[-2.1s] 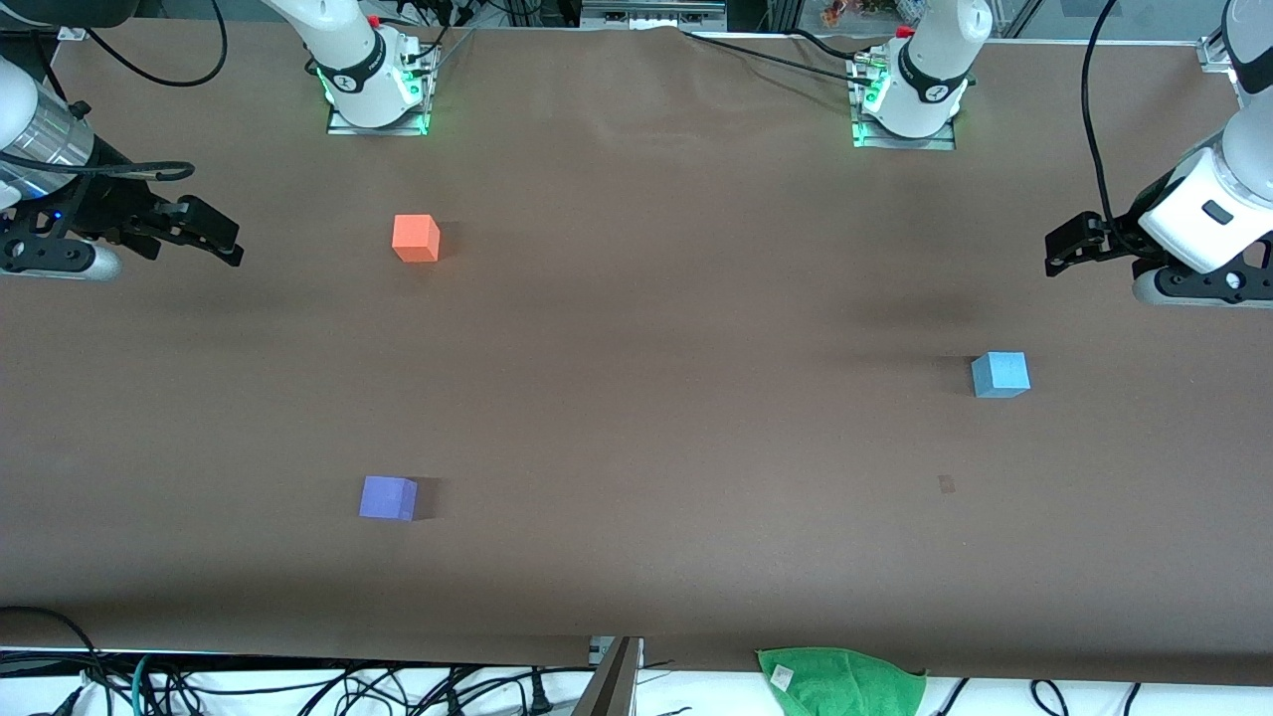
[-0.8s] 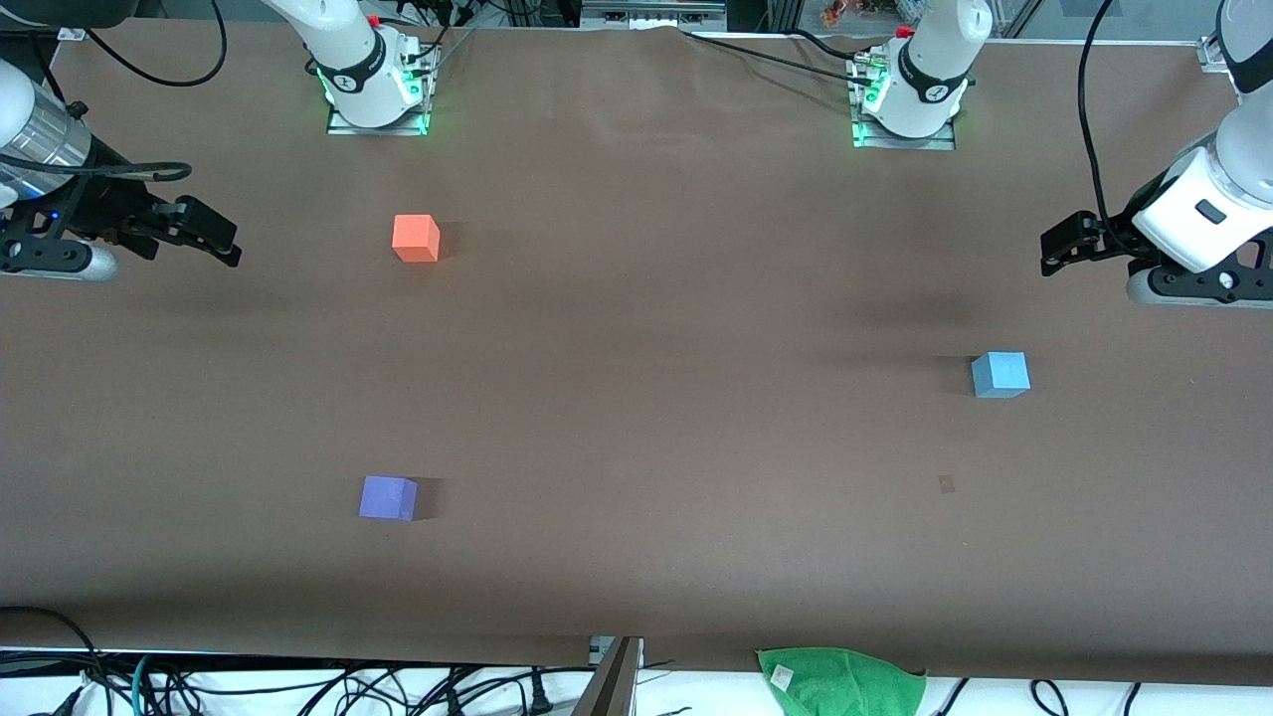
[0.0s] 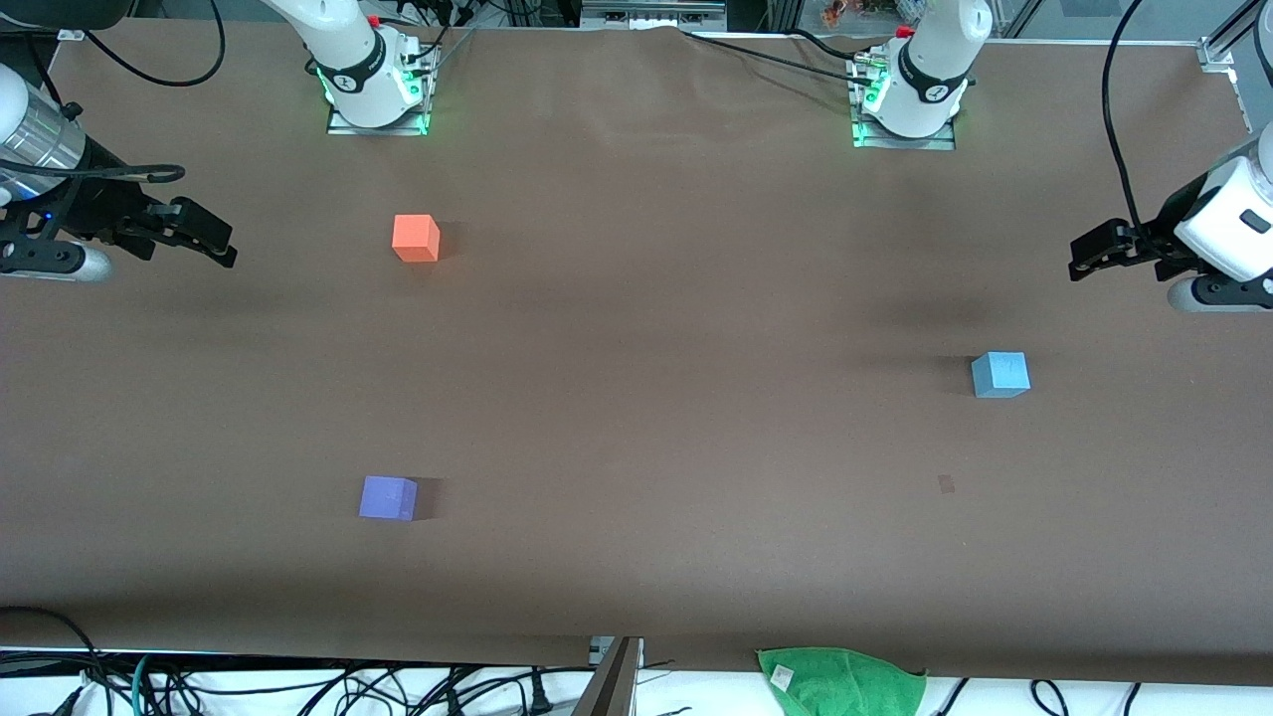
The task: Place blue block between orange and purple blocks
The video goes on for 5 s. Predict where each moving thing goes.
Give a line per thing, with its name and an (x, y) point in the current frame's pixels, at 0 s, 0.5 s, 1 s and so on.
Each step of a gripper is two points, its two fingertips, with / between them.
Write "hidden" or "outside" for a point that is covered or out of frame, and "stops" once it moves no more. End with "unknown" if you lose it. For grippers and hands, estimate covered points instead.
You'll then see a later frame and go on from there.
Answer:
light blue block: (1000, 374) (1000, 374) (1000, 374) (1000, 374) (1000, 374) (1000, 374) (979, 373) (953, 372) hidden hidden hidden
robot's left gripper: (1075, 273)/(1154, 272) (1066, 273)/(1145, 273) (1055, 268)/(1129, 267) (1012, 378)/(1071, 382) (989, 376)/(1044, 381) (982, 376)/(1033, 380) (990, 381)/(1022, 383) (957, 368)/(992, 376) (786, 361)/(820, 371) (651, 352)/(684, 359) (599, 350)/(637, 356)
robot's right gripper: (155, 253)/(229, 260) (154, 254)/(229, 261) (155, 254)/(229, 261) (155, 254)/(229, 261) (155, 255)/(229, 262) (154, 255)/(229, 262) (154, 255)/(229, 262) (154, 256)/(229, 262) (153, 258)/(227, 264) (156, 260)/(230, 267) (175, 287)/(247, 293)

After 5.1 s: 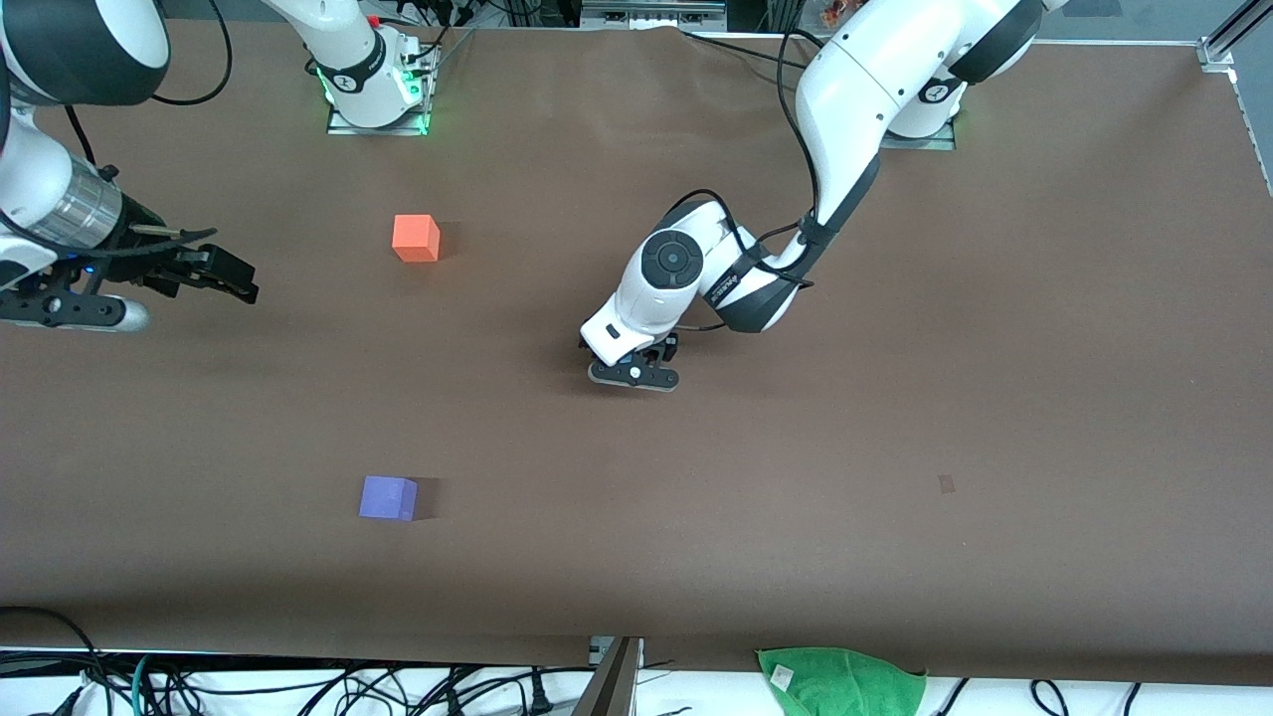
light blue block: hidden (621, 356) (621, 356) (621, 356) (621, 356) (621, 356) (611, 360) (593, 368) (466, 390) (407, 362) (402, 354)
robot's left gripper: (595, 351)/(642, 358) (663, 354)/(725, 355) (829, 348)/(901, 352) (972, 302)/(1056, 307) (1085, 257)/(1167, 256) (1063, 239)/(1147, 244) (1056, 236)/(1140, 244) (1052, 234)/(1136, 242) stops
robot's right gripper: (180, 291)/(251, 296) (187, 302)/(259, 301) (228, 312)/(298, 309) (431, 329)/(494, 332) (579, 347)/(632, 359) (593, 344)/(645, 354) (594, 352)/(641, 360) (593, 370)/(624, 374) (450, 391)/(484, 390) (384, 351)/(415, 349) (382, 354)/(413, 353)

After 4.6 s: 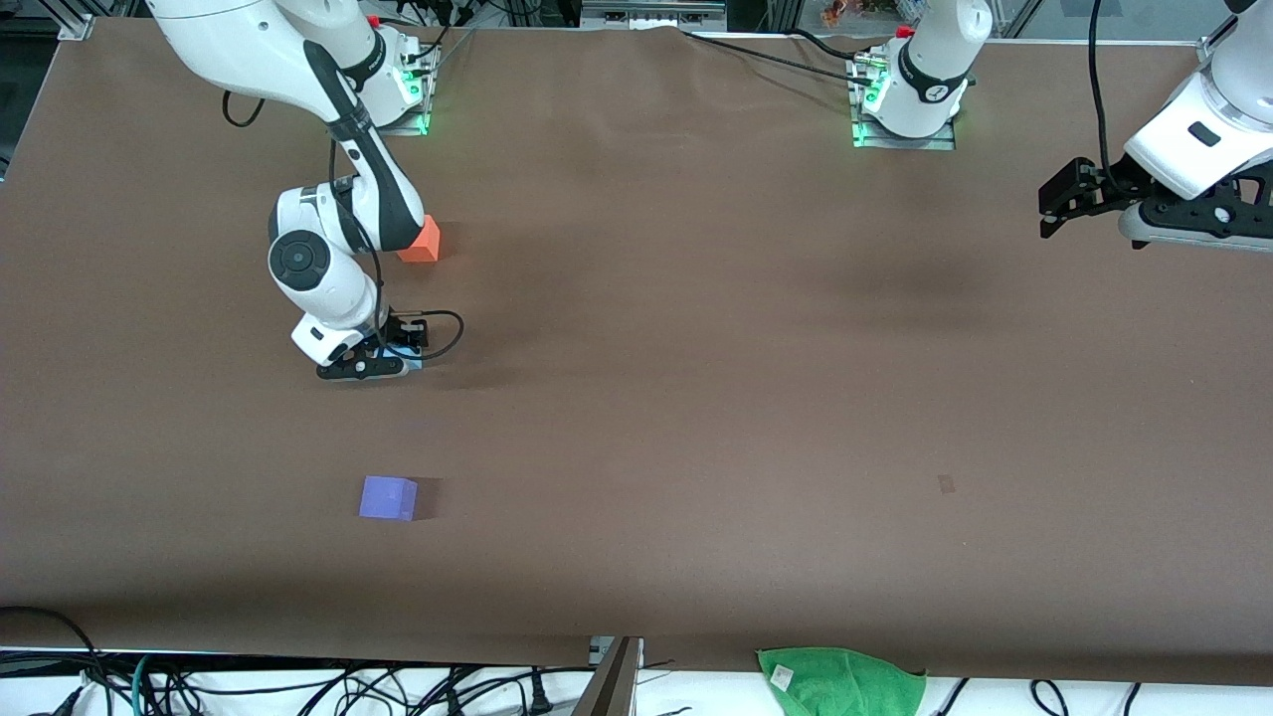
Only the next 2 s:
robot's right gripper: (384, 351)/(415, 349) (384, 355)/(414, 355) (388, 357)/(421, 357) (371, 362)/(425, 362) (280, 320)/(344, 322)

